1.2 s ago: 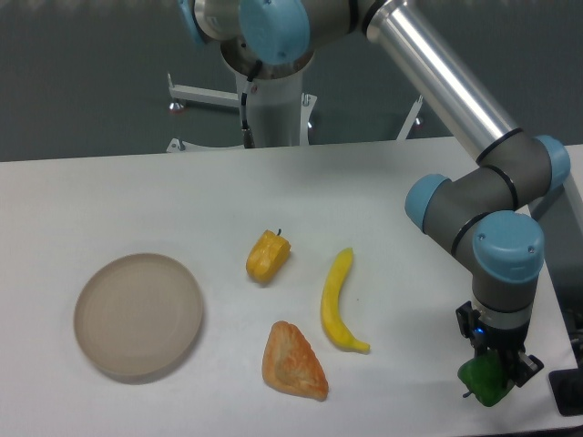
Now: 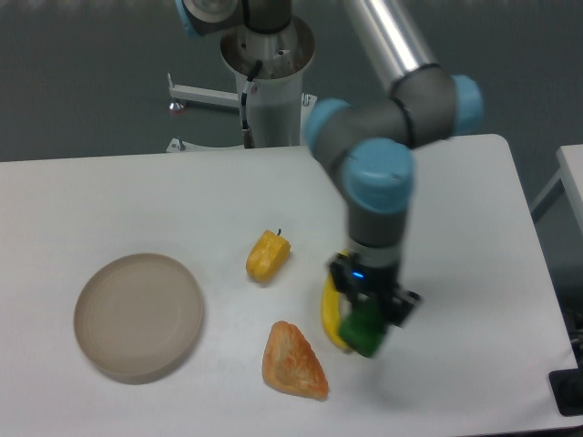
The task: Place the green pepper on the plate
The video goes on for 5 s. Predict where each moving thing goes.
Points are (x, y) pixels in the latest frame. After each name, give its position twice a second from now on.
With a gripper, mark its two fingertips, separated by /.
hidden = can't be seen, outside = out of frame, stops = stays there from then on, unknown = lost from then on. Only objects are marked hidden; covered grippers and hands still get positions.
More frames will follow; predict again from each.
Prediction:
green bell pepper: (364, 329) (267, 299) (190, 305) (152, 318) (134, 322) (133, 319) stops
gripper: (378, 323)/(363, 314) (281, 283)/(265, 277) (199, 294)/(182, 289) (163, 321)/(149, 313) (148, 319)/(134, 310) (147, 315)/(133, 306) (150, 316)/(128, 303) (159, 320)/(119, 296) (247, 330)/(201, 306) (371, 330)/(323, 305) (422, 333)/(376, 304)

